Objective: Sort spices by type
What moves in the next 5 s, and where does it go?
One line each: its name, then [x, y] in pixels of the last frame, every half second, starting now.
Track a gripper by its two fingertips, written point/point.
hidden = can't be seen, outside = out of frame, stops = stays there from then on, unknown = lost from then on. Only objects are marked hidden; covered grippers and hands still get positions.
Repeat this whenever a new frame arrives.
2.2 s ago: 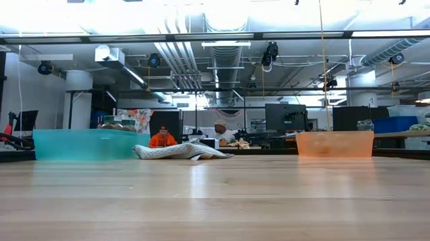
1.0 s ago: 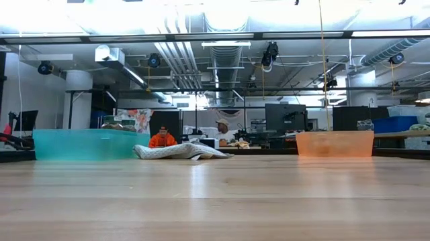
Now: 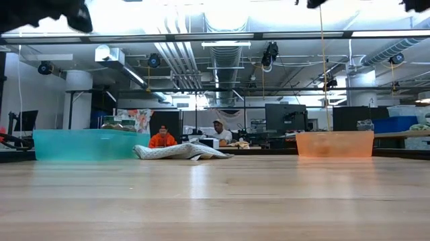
robot's left gripper: outside [98, 27]/[98, 27] [103, 44]/[103, 44] stops
robot's right gripper: outside outside/[319, 2] [354, 17]/[340, 25] [352, 27]/[336, 42] [349, 39]/[335, 52] stops

